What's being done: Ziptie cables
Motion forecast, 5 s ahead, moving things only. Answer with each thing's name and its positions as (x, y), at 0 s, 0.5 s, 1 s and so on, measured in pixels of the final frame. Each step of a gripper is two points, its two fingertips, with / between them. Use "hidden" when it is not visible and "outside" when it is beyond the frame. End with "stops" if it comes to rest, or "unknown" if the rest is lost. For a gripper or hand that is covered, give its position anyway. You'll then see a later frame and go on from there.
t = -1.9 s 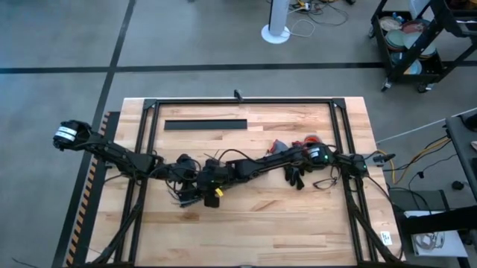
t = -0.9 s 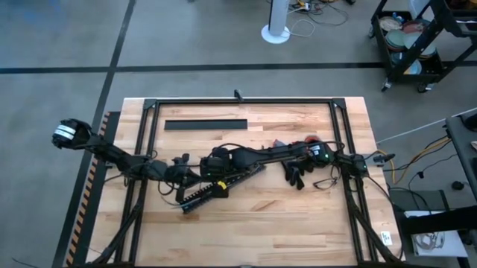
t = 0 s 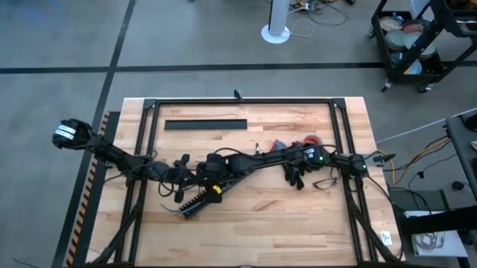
black slotted cable duct: (221, 188) (221, 188) (220, 189) (220, 190) (219, 191) (220, 194) (220, 198) (221, 197) (221, 194) (221, 191) (221, 195)
bundle of blue and grey cables: (221, 189) (221, 189) (219, 191) (219, 191) (219, 193) (219, 196) (219, 200) (219, 198) (220, 195) (220, 193) (222, 197)
black zip tie: (200, 192) (200, 192) (201, 194) (204, 195) (204, 197) (206, 201) (208, 205) (207, 204) (206, 202) (204, 199) (203, 199)
left gripper: (204, 183)/(204, 176) (203, 183)/(203, 176) (202, 185)/(203, 179) (200, 190)/(201, 185) (201, 197)/(202, 192) (199, 202)/(201, 197) (197, 207)/(199, 201) (197, 209)/(202, 202) (199, 210)/(205, 202) stops

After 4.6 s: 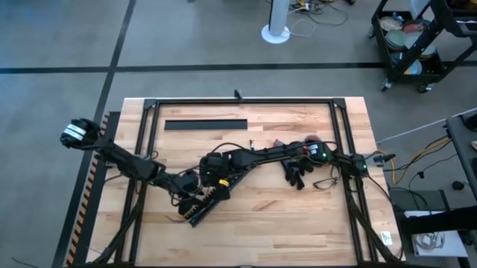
black slotted cable duct: (221, 191) (221, 197) (221, 203) (221, 206) stops
bundle of blue and grey cables: (220, 192) (222, 198) (224, 205) (226, 209) (226, 209) (226, 210) (226, 210) (226, 211) (226, 211) (225, 209) (225, 207)
left gripper: (200, 212)/(209, 203) (199, 211)/(206, 202) (197, 209)/(202, 201) (196, 209)/(200, 201) stops
right gripper: (223, 194)/(216, 189) (222, 198)/(217, 193) (221, 203)/(218, 197) (220, 206)/(219, 199) (220, 206)/(219, 199) (220, 206)/(220, 199) (218, 206)/(217, 200) (211, 207)/(209, 202) (204, 208)/(200, 203) (203, 206)/(200, 202) (202, 204)/(199, 201)

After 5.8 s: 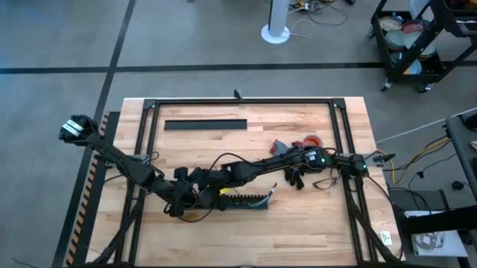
right gripper: (200, 200)/(198, 197) (201, 197)/(199, 194) (203, 194)/(200, 192) (204, 192)/(202, 191) (205, 191)/(203, 191) (204, 189)/(201, 188) (201, 187)/(199, 185) (203, 186)/(200, 184) (204, 186)/(201, 183) (210, 189)/(204, 184) (215, 191)/(206, 185)

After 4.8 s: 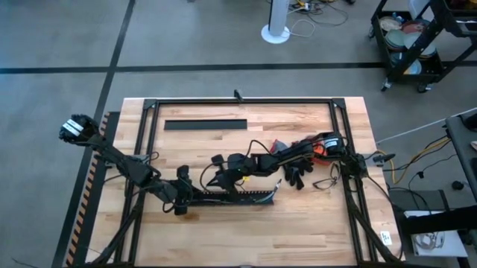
right gripper: (215, 191)/(206, 185) (216, 196)/(207, 189) (209, 198)/(205, 193) (208, 193)/(205, 191) (209, 192)/(206, 191) (210, 193)/(207, 191) (210, 193)/(208, 191) (211, 193)/(208, 191) (211, 191)/(209, 190) (210, 188)/(208, 187) (209, 183)/(207, 182)

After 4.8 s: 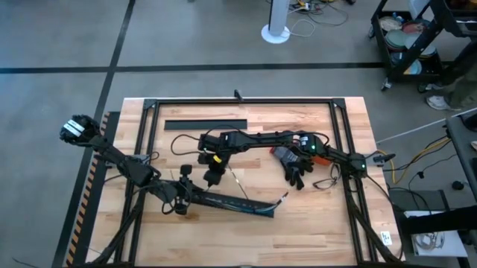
right gripper: (210, 186)/(208, 185) (208, 179)/(206, 178) (218, 167)/(216, 165) (207, 191)/(204, 188) (202, 200)/(199, 194) (201, 202)/(199, 195) (206, 197)/(204, 191) (209, 194)/(206, 188) (211, 191)/(208, 186) stops

